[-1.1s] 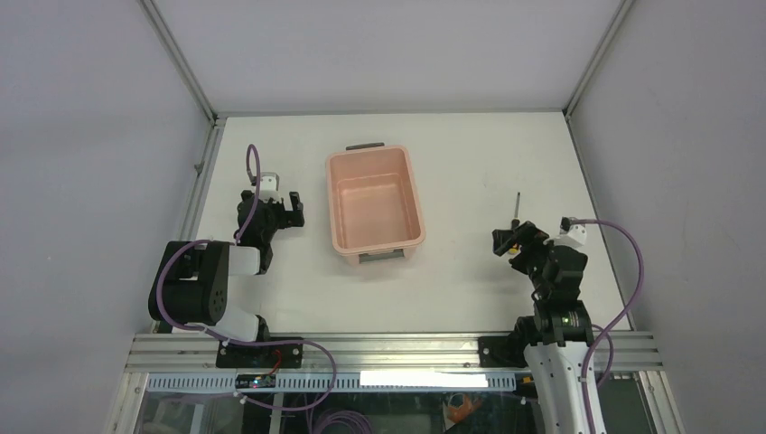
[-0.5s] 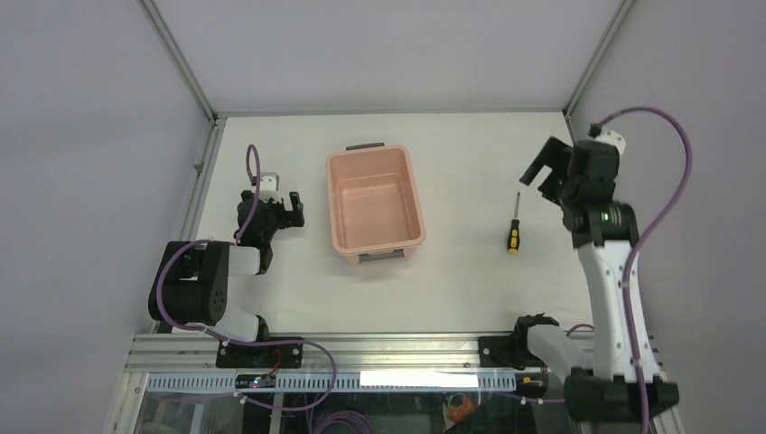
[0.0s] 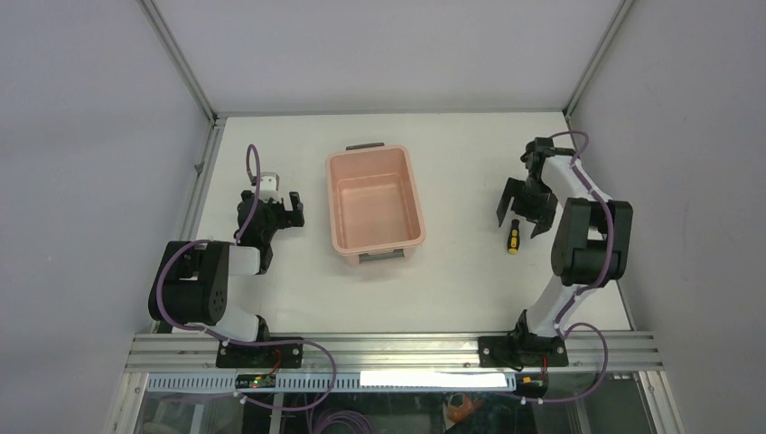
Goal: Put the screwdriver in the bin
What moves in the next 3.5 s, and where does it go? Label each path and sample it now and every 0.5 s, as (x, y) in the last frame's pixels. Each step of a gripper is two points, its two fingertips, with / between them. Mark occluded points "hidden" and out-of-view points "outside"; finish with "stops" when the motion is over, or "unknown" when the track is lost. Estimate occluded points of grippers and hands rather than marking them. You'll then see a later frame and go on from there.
black and yellow screwdriver: (515, 225) (513, 225) (519, 178) (450, 174) (373, 198) (375, 219) stops
robot's right gripper: (502, 225)/(531, 235) (509, 232)/(516, 234) (515, 185)/(521, 186) (451, 178)/(457, 179) (364, 206)/(369, 205) (377, 232)/(387, 230) (363, 209)/(389, 205) (431, 163)/(470, 166)

